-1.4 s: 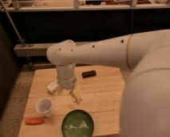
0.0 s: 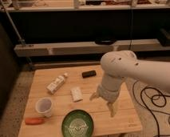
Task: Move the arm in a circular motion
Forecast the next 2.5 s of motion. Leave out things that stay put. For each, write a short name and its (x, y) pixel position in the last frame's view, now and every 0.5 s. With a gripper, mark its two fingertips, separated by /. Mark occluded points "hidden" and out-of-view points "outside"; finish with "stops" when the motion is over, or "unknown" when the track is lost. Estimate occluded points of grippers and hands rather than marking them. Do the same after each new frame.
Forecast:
robot's right gripper: (111, 115)/(92, 100) (119, 106)/(100, 92) (112, 94)/(94, 83) (103, 89)/(86, 80) (95, 88)/(77, 80) (93, 89)/(75, 82)

